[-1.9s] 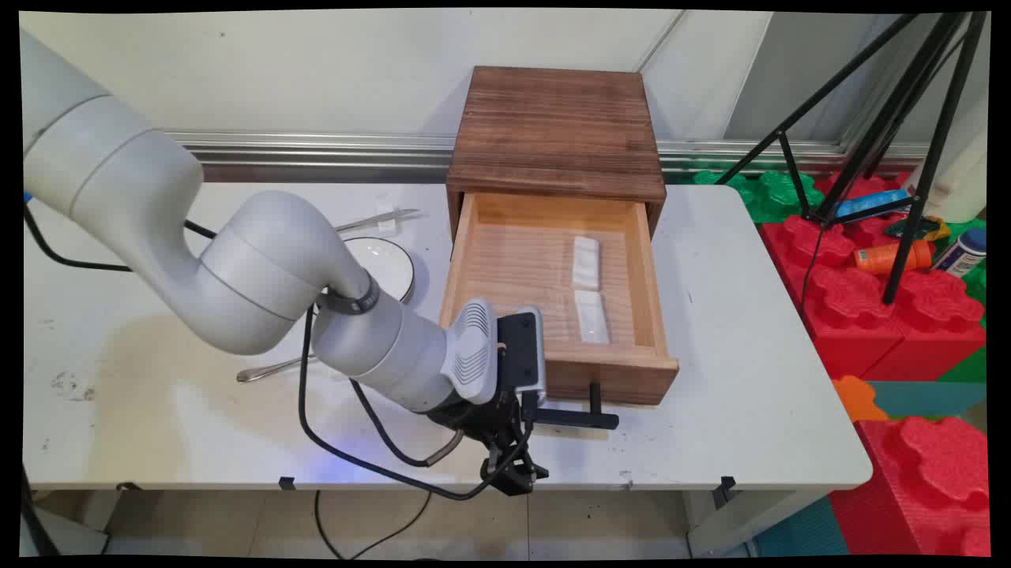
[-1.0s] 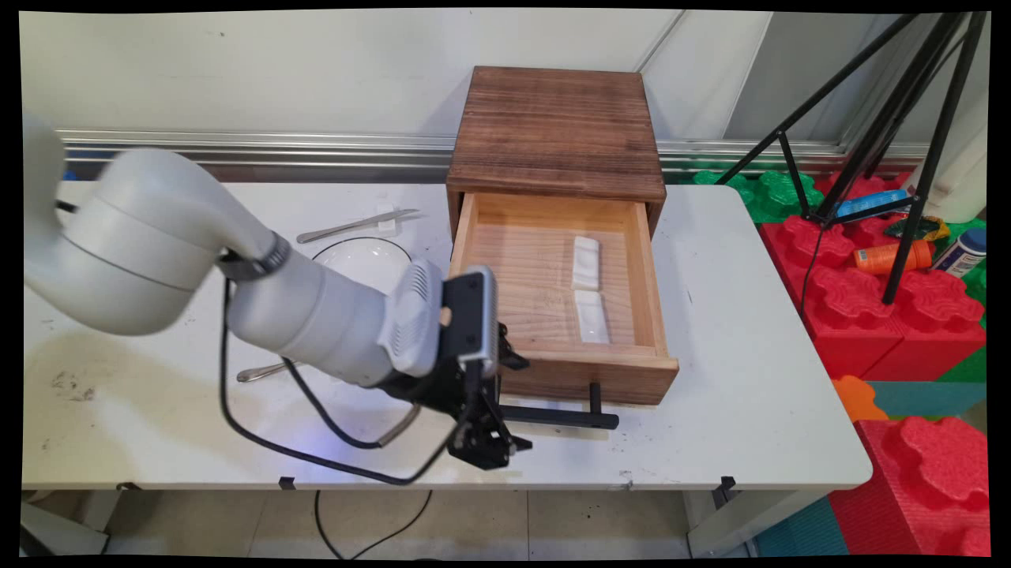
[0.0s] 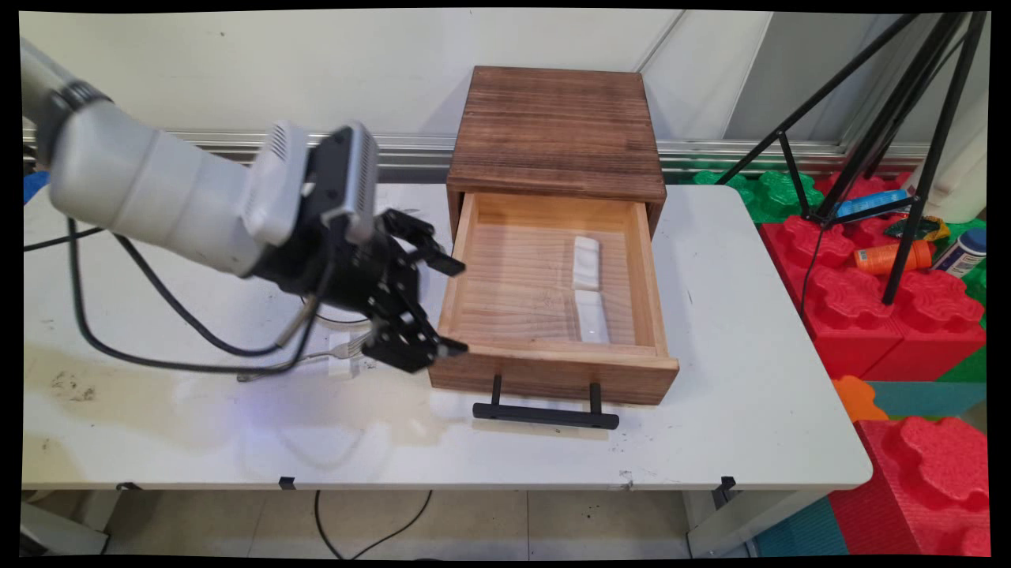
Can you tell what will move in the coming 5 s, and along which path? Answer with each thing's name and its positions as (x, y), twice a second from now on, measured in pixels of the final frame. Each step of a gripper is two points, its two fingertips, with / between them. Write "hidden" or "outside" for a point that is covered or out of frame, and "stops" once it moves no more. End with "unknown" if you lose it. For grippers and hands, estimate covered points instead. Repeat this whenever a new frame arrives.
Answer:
silver table knife: hidden (357, 224) (357, 224) (357, 224) (357, 224) (357, 224) (357, 224) (357, 224) (356, 222) (350, 215) (339, 198)
black robot gripper: (468, 349)/(464, 268) (423, 289)/(417, 218) (393, 240)/(383, 179) (370, 199)/(357, 147) (364, 189)/(350, 143) (364, 204)/(352, 162) (366, 220)/(356, 181) (367, 229)/(361, 196) (368, 227)/(364, 207) (363, 218)/(360, 207) (353, 200)/(350, 189)

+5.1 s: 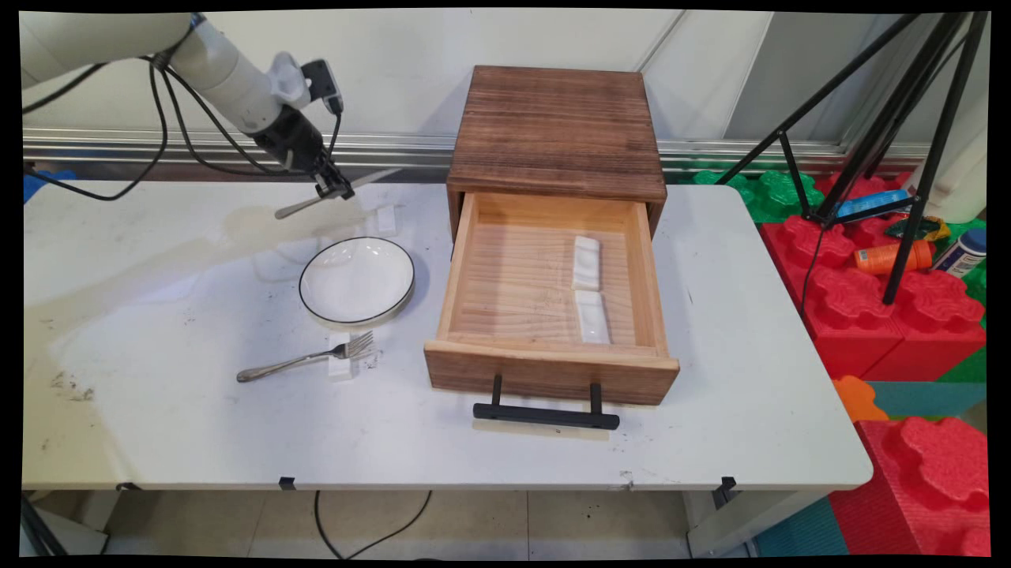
silver table knife: (336, 192) (345, 167) (379, 158) (432, 163) (494, 174) (541, 188) (559, 210) (562, 231) (559, 249) (557, 261) (555, 269)
black robot gripper: (351, 194)/(348, 183) (360, 170)/(356, 159) (397, 160)/(393, 149) (450, 165)/(445, 153) (510, 178)/(506, 165) (555, 192)/(551, 180) (572, 213)/(567, 202) (573, 236)/(569, 223) (570, 253)/(567, 241) (569, 267)/(565, 247) (569, 280)/(564, 246)

